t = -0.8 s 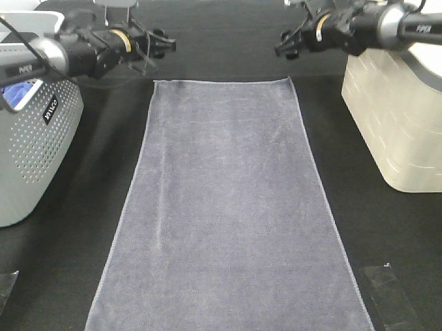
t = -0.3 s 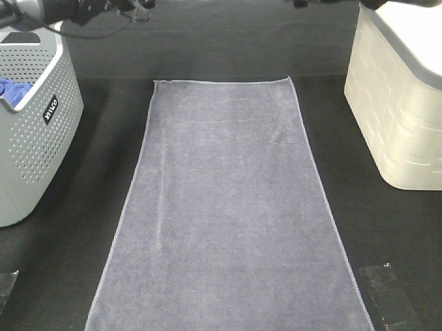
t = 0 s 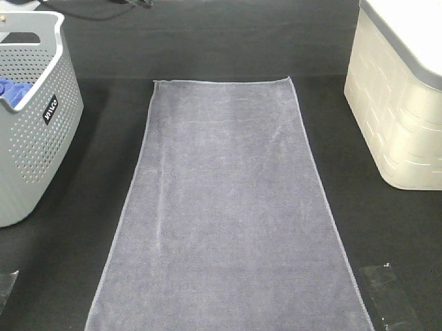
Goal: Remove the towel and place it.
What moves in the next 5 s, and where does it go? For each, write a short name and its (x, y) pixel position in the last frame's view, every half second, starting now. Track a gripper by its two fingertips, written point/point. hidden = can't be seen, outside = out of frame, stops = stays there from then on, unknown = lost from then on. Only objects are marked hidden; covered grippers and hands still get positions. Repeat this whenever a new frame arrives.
right gripper: outside outside (337, 14)/(395, 6) (365, 13)/(430, 8) outside outside outside outside outside outside outside

